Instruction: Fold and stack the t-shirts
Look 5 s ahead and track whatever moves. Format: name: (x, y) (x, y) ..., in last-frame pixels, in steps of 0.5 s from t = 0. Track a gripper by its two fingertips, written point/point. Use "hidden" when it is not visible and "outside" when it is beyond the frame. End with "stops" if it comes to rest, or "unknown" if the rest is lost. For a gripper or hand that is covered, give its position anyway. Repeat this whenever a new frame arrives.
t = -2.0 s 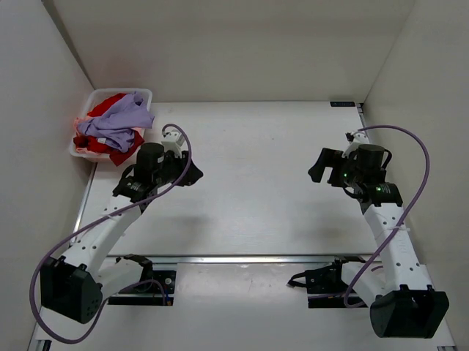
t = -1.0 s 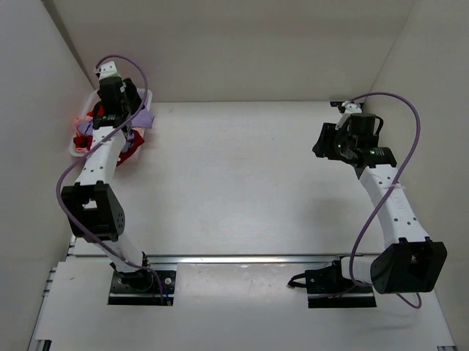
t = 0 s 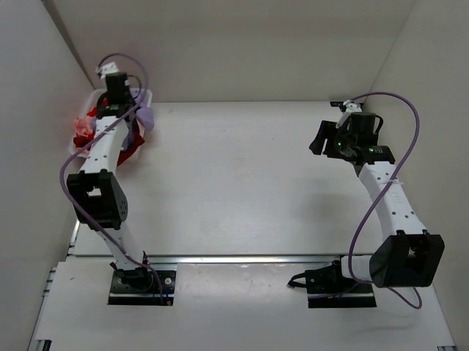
purple t-shirt: (125, 121) (151, 121) (152, 121) (152, 121) (152, 121) (199, 88) (228, 129) (241, 167) (243, 175) stops
robot's left gripper: (127, 106)/(127, 106) (183, 20)/(183, 20) (185, 106)/(203, 103) (161, 132)/(181, 125) (175, 129)/(175, 129) (212, 42)/(212, 42) (198, 82)/(204, 81) (180, 162)/(193, 154) (156, 186)/(173, 180) (170, 196)/(170, 196) (169, 187)/(169, 187)
robot's right gripper: (311, 146)/(325, 148) (322, 147)/(335, 150) (318, 151)/(332, 154) (309, 156)/(323, 160) (306, 151)/(320, 154) (310, 147)/(322, 151) (310, 154)/(322, 158) (314, 159)/(328, 166) (308, 173)/(322, 182) (312, 174)/(329, 184) (319, 189)/(319, 189)

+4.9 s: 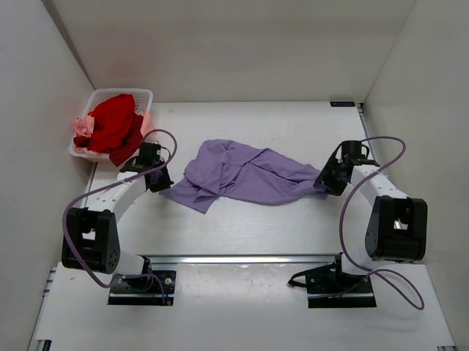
purple t-shirt: (243, 175) (243, 175) (243, 175) (252, 126) (246, 136) (250, 137) (227, 121) (241, 144) (258, 173) (242, 161) (242, 161)
robot's left gripper: (169, 186)/(169, 186) (160, 194)/(173, 190) (171, 188)/(171, 188) (154, 94)/(154, 93) (141, 95)/(141, 94) (158, 87)/(158, 87) (122, 79)/(123, 79) (109, 70)/(109, 70) (178, 75)/(179, 75) (168, 91)/(184, 86) (170, 161)/(187, 157)
robot's right gripper: (316, 185)/(323, 190) (317, 181)/(323, 185) (318, 187)/(319, 187) (342, 119)/(342, 119) (349, 118)/(349, 118) (331, 84)/(331, 84) (359, 95)/(359, 95) (370, 105)/(370, 105) (338, 101)/(338, 101) (316, 85)/(325, 91) (324, 152)/(334, 158)

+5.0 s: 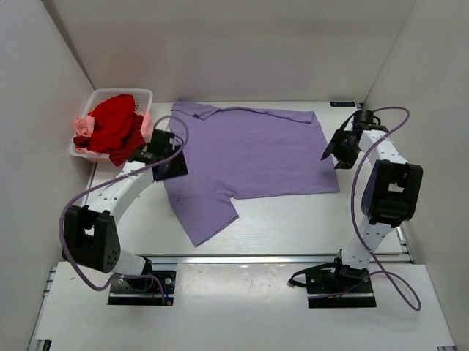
robot's left gripper: (169, 177)/(186, 173) (183, 223)/(200, 220) (188, 226)/(199, 224) (194, 224)/(194, 224) (181, 208)/(181, 208) (174, 214)/(174, 214) (174, 191)/(174, 191) (173, 165)/(173, 165) (174, 160)/(174, 160) (165, 145)/(176, 142) (169, 178)/(180, 175)
robot's right gripper: (323, 159)/(334, 165) (322, 172)/(334, 178) (324, 175)/(338, 183) (328, 182)/(342, 189) (330, 187)/(330, 187) (334, 200)/(334, 200) (335, 193)/(335, 193) (331, 181)/(331, 181) (327, 168)/(327, 168) (326, 164)/(328, 166) (325, 166)/(325, 166)

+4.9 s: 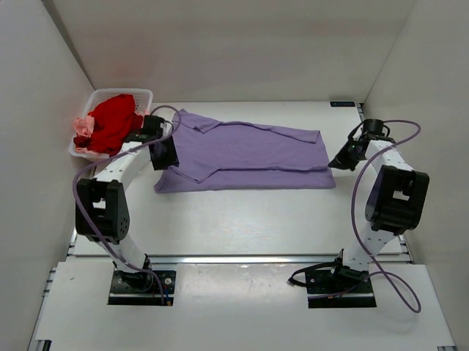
purple t-shirt: (242, 155) (242, 155) (242, 156) (239, 168) (235, 179) stops
robot's left gripper: (167, 168)/(178, 165) (169, 187)/(180, 185) (168, 186)/(179, 184) (170, 195)/(180, 194) (158, 215)/(171, 215) (167, 153)/(183, 150) (175, 150)/(190, 146) (179, 150)/(192, 146) (185, 149)/(191, 147) (189, 147)/(189, 147) (190, 140)/(190, 140)
robot's right gripper: (329, 164)/(329, 164) (314, 166)/(314, 166) (315, 167)/(315, 167) (305, 182)/(305, 182) (314, 207)/(314, 207) (318, 165)/(319, 165) (315, 158)/(315, 158) (314, 161)/(315, 162) (310, 158)/(312, 159) (308, 152)/(311, 154) (304, 155)/(304, 155)

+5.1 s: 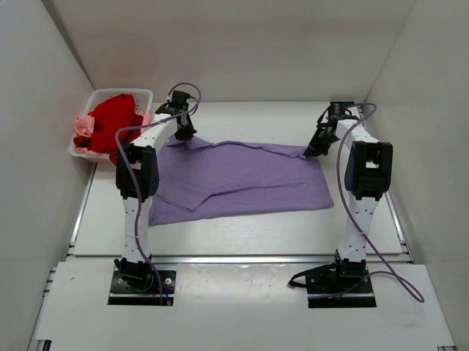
purple t-shirt: (234, 179) (234, 182) (236, 187) (236, 188) stops
robot's left gripper: (189, 138)/(190, 138) (184, 146)/(185, 146) (182, 167)/(183, 166) (179, 177)/(180, 177) (181, 181)/(182, 180) (180, 190)/(186, 189) (164, 174)/(175, 171) (165, 170)/(176, 168) (170, 172)/(170, 172) (170, 174)/(170, 174) (170, 196)/(170, 196)
robot's right gripper: (304, 155)/(304, 155) (313, 149)/(313, 149) (313, 163)/(313, 163) (318, 170)/(318, 170) (321, 168)/(321, 168) (322, 175)/(323, 175) (322, 167)/(326, 169) (313, 162)/(316, 164) (311, 161)/(315, 163) (304, 164)/(307, 165) (296, 166)/(299, 167)

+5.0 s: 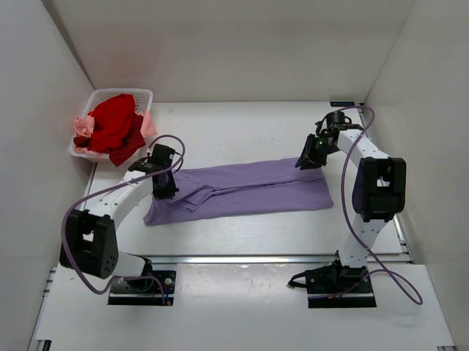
purple t-shirt: (237, 191) (237, 191) (237, 191) (237, 191) (237, 191) (238, 190) (240, 189) (240, 191) (235, 195) (237, 192) (243, 182)
robot's left gripper: (171, 197)/(171, 197) (177, 204)/(177, 204) (185, 207)/(185, 207) (169, 197)/(170, 196) (162, 182)/(165, 181) (175, 181)/(179, 180) (184, 180)/(185, 180) (206, 133)/(206, 133) (190, 143)/(191, 142) (195, 160)/(196, 159) (214, 133)/(214, 133)
robot's right gripper: (296, 166)/(299, 167) (295, 167)/(297, 168) (294, 168)/(297, 169) (294, 169)/(296, 170) (292, 170)/(295, 171) (294, 165)/(297, 166) (295, 176)/(295, 176) (267, 216)/(267, 216) (273, 205)/(273, 205) (288, 201)/(288, 201) (270, 215)/(270, 215)

